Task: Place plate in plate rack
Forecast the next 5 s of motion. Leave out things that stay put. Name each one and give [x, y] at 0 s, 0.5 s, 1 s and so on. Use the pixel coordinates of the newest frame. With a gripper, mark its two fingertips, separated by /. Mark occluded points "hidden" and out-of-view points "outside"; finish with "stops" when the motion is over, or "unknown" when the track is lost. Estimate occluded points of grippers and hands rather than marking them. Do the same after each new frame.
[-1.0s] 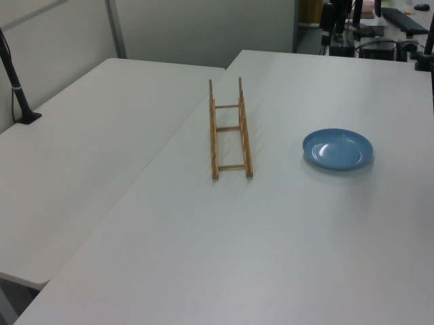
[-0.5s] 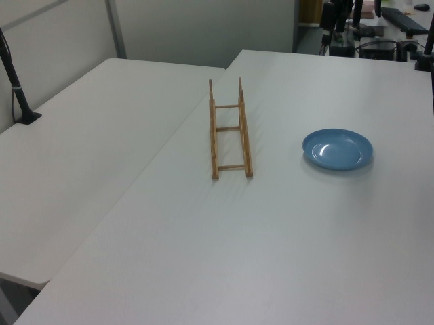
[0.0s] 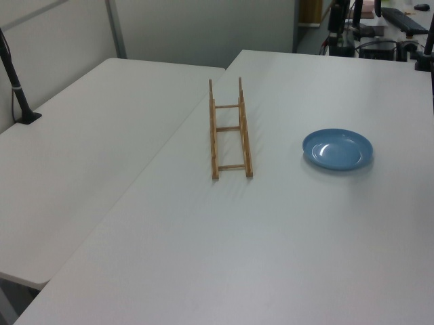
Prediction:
blue plate: [338, 150] [338, 150] [338, 150] [338, 150] [338, 150] [335, 154] [326, 153] [318, 145] [312, 132] [284, 85] [258, 55]
gripper: [339, 34]/[333, 46] [343, 57]/[344, 69] [340, 97]/[341, 110] [343, 117]/[342, 129] [342, 129]/[339, 137] [336, 137]/[334, 140] [334, 137]/[333, 139] [327, 125]/[327, 126] [323, 114]/[323, 114] [298, 68]/[297, 68] [278, 33]/[277, 34]

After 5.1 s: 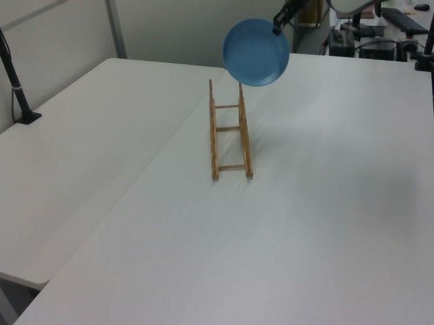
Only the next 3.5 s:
blue plate: [256, 52] [233, 58] [224, 72] [224, 86] [226, 95] stops
gripper: [276, 32]/[275, 33] [257, 36]/[255, 37] [249, 55]/[248, 56] [249, 64]/[245, 67] [258, 55]/[238, 68] [278, 48]/[252, 56] [327, 45]/[298, 52] [334, 48]/[311, 59]

